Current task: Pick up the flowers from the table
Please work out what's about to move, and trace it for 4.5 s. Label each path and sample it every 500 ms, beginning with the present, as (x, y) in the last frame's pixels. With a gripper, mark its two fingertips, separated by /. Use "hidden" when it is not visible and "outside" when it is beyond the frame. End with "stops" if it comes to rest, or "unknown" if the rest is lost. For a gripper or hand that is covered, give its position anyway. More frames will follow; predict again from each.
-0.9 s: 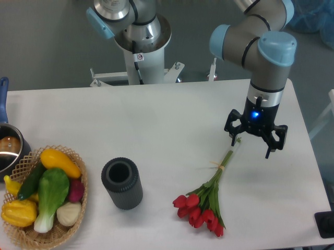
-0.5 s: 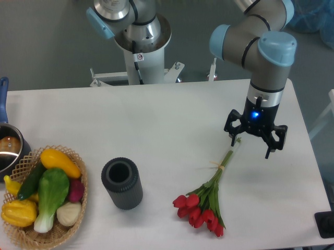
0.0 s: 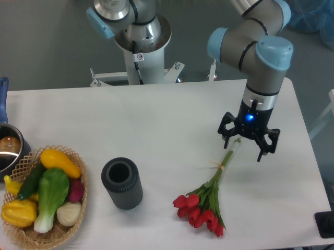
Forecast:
bunch of red tulips: (208, 195) (208, 195) (208, 195) (208, 195) (208, 195) (208, 195) (208, 195) (207, 196) (211, 197) (219, 196)
gripper: (256, 159)/(226, 147) (253, 168)/(224, 155) (250, 178)/(223, 164) (232, 190)/(208, 174) (226, 191)/(204, 174) (223, 188)/(207, 176) (218, 187)/(209, 180) (217, 185)/(213, 182) (222, 186)/(218, 183) (229, 187)/(223, 184)

